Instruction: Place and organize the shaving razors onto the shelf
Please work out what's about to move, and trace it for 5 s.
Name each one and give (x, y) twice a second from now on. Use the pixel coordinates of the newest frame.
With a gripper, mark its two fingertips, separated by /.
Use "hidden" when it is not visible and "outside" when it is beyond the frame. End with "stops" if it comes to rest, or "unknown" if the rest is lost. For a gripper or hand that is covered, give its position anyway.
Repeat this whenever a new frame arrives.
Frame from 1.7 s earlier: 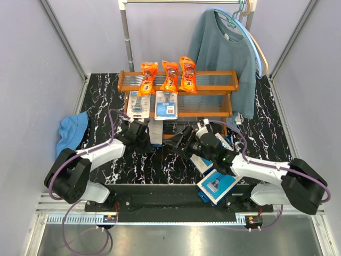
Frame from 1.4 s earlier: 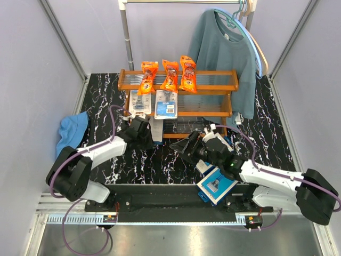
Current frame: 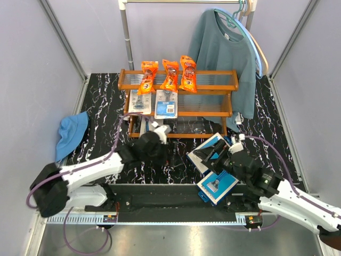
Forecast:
blue razor box: (220, 183) (220, 183) (219, 182) (217, 187) (209, 190) (199, 183) (190, 169) (185, 171) (182, 172) (184, 174) (189, 177)
robot's left gripper: (169, 158)/(182, 162) (194, 178)/(205, 183) (203, 183)/(207, 185) (202, 185)/(203, 185) (195, 182)/(196, 182) (184, 173)/(184, 173) (176, 156)/(176, 156) (179, 155)/(179, 155) (173, 157)/(188, 159) (177, 162)/(189, 165) (182, 170)/(185, 171)
robot's right gripper: (194, 152)/(202, 161) (207, 155)/(215, 165) (213, 157)/(220, 167) (213, 158)/(221, 168) (216, 155)/(223, 165) (216, 154)/(223, 164) (213, 157)/(220, 168) (199, 166)/(207, 178) (197, 171)/(205, 182) (190, 172)/(200, 183) (194, 166)/(202, 176)

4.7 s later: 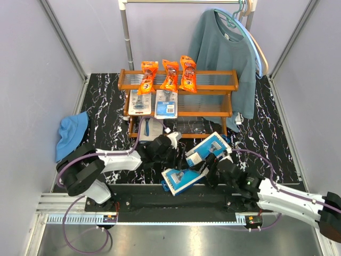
blue razor box: (185, 175) (190, 176) (188, 163) (185, 149) (186, 144) (186, 143) (185, 146) (181, 153) (180, 153) (181, 146) (181, 134)
robot's left gripper: (179, 165)/(189, 167) (185, 171)/(185, 171) (180, 159)/(181, 160) (175, 145)/(176, 144) (177, 141)/(177, 141) (177, 141)/(178, 141) (168, 143)/(179, 140) (143, 134)/(158, 132) (137, 137)/(153, 134) (134, 138)/(151, 135) (132, 139)/(148, 137)
robot's right gripper: (190, 168)/(199, 179) (193, 165)/(202, 174) (194, 159)/(201, 168) (192, 160)/(199, 168) (191, 160)/(196, 167) (192, 161)/(193, 163) (191, 162)/(193, 165) (191, 166)/(194, 169) (191, 166)/(194, 169) (188, 158)/(191, 162) (188, 146)/(191, 149)

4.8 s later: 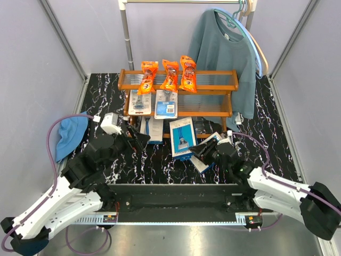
blue razor box: (183, 138) (178, 129) (175, 124) stops
robot's left gripper: (133, 138)/(149, 136) (131, 140)/(147, 138) (129, 142)/(146, 139) (129, 143)/(145, 141) (128, 143)/(145, 142) (128, 144)/(144, 143) (128, 144)/(144, 143) (129, 146)/(145, 145) (133, 150)/(149, 149) (148, 152)/(164, 152) (172, 151)/(188, 153)
robot's right gripper: (190, 149)/(193, 152) (185, 140)/(188, 144) (183, 133)/(186, 136) (179, 131)/(181, 135) (178, 130)/(181, 136) (179, 129)/(185, 140) (176, 131)/(184, 141) (175, 131)/(184, 142) (177, 132)/(186, 142) (192, 136)/(200, 146) (212, 153)/(220, 167)

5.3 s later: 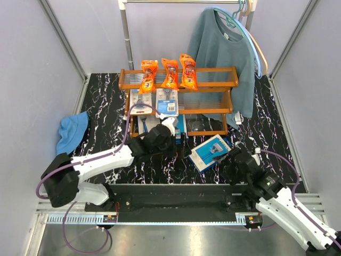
blue razor box: (209, 153) (209, 153) (210, 154) (207, 149) (197, 152) (188, 156) (186, 154) (187, 149) (188, 145) (188, 146) (188, 149)
robot's left gripper: (175, 149)/(190, 151) (169, 143)/(184, 147) (165, 144)/(181, 147) (163, 146)/(178, 150) (165, 146)/(178, 149) (176, 153)/(185, 156) (181, 154)/(183, 155) (181, 146)/(183, 146) (184, 143)/(185, 143) (183, 144)/(186, 143) (158, 138)/(173, 136)
robot's right gripper: (213, 159)/(221, 173) (210, 160)/(216, 171) (212, 163)/(212, 163) (215, 160)/(215, 160) (207, 160)/(207, 160) (199, 163)/(199, 163) (196, 162)/(202, 162) (202, 163)/(209, 165) (199, 161)/(202, 163) (197, 162)/(198, 162) (197, 165)/(199, 166)

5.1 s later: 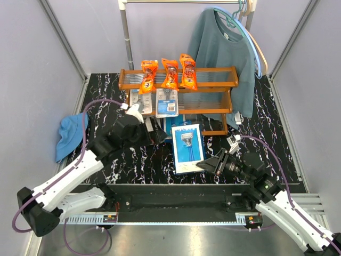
blue razor box: (188, 149) (193, 149) (198, 147) (204, 142) (205, 136) (202, 132) (201, 128) (201, 124) stops
robot's left gripper: (150, 137)/(167, 134) (115, 141)/(135, 137) (115, 143)/(135, 139) (116, 144)/(136, 140) (117, 145)/(137, 142) (118, 146)/(138, 143) (119, 145)/(139, 143) (129, 146)/(148, 145) (143, 145)/(161, 147) (157, 148)/(174, 153) (191, 150)/(202, 156)
robot's right gripper: (197, 165)/(199, 166) (201, 166)/(204, 168) (204, 161)/(207, 163) (207, 154)/(211, 157) (211, 148)/(214, 150) (210, 141)/(213, 143) (209, 138)/(211, 140) (208, 134)/(210, 136) (208, 134)/(210, 137) (206, 130)/(211, 135) (206, 129)/(212, 136)

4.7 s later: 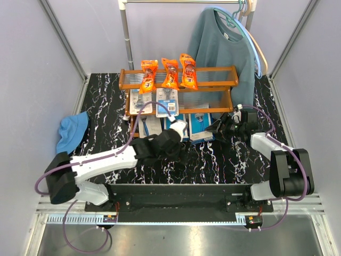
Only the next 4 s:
robot's left gripper: (174, 149)/(190, 156) (201, 152)/(208, 156) (205, 148)/(212, 152) (204, 141)/(211, 145) (204, 140)/(212, 144) (200, 149)/(214, 160) (179, 145)/(196, 156) (128, 136)/(148, 143) (120, 139)/(140, 146)
robot's right gripper: (206, 129)/(212, 136) (206, 129)/(212, 135) (206, 129)/(212, 136) (207, 127)/(214, 134) (212, 126)/(220, 133) (213, 141)/(223, 149) (217, 145)/(228, 153) (221, 139)/(233, 147) (221, 136)/(233, 145)

